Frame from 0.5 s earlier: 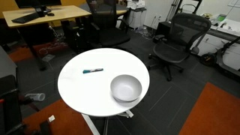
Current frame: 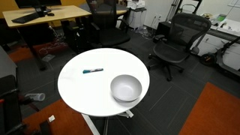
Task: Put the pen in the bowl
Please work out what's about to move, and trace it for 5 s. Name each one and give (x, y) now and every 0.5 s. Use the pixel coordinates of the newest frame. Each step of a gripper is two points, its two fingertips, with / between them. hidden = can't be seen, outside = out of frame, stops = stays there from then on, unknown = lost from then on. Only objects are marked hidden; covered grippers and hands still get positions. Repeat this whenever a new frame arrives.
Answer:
teal marker pen: (93, 70) (93, 70) (93, 70) (93, 70) (93, 70) (93, 70) (93, 70) (93, 70) (94, 66) (103, 62) (112, 61)
gripper: (43, 16)/(42, 12) (48, 21)/(48, 16) (67, 38)/(67, 31) (79, 56)/(79, 48) (88, 64)/(88, 57) (93, 69)/(94, 62) (94, 72)/(95, 64) (96, 71)/(96, 67) (97, 68)/(97, 66) (105, 59)/(105, 57) (116, 63)/(117, 61)

